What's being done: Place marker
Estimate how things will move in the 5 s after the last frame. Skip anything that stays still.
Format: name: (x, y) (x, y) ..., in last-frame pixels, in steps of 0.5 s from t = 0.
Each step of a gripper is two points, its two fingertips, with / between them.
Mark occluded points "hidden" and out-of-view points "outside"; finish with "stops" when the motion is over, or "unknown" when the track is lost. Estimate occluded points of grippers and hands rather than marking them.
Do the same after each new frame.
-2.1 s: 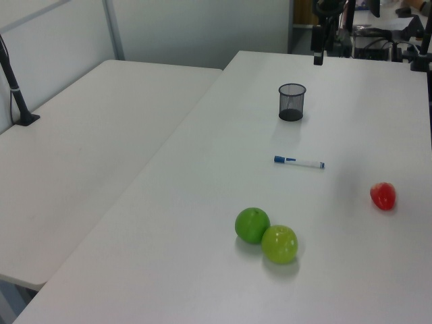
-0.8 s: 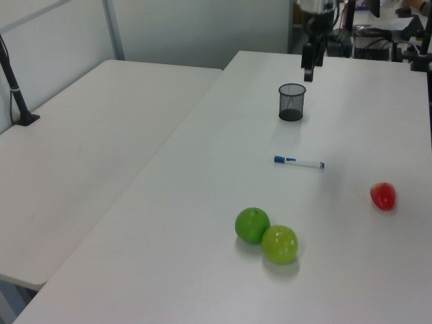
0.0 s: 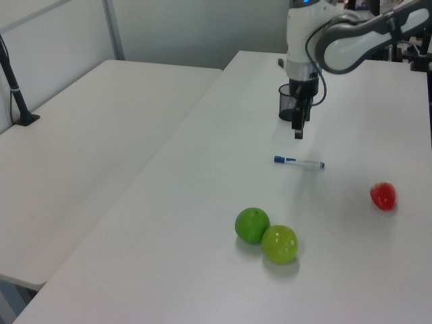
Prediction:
white marker with blue cap: (299, 162) (299, 162) (299, 162) (299, 162) (299, 162) (300, 153) (303, 129) (316, 85) (319, 75) (326, 63) (323, 54)
gripper: (305, 121)/(299, 137) (298, 140)/(291, 157) (296, 148)/(290, 165) (293, 156)/(289, 168) (290, 159)/(289, 163) (290, 159)/(288, 162) (293, 128)/(292, 131) (306, 85)/(304, 88) (308, 76)/(306, 79) (318, 60)/(316, 63) (315, 52)/(313, 55)

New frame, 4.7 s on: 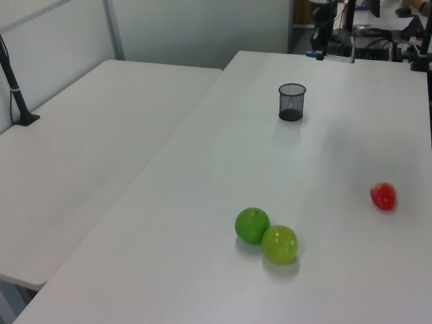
white marker with blue cap: (330, 57) (317, 52) (300, 54) (291, 62) (284, 73) (282, 82) (284, 87) (288, 94) (290, 97) stops
gripper: (322, 57)/(320, 60) (308, 49)/(305, 51) (293, 50)/(291, 52) (285, 57)/(282, 59) (278, 69)/(275, 71) (277, 77)/(274, 79) (278, 80)/(275, 82) (282, 78)/(273, 84) (285, 73)/(271, 83) (283, 62)/(268, 72) (281, 61)/(268, 72)

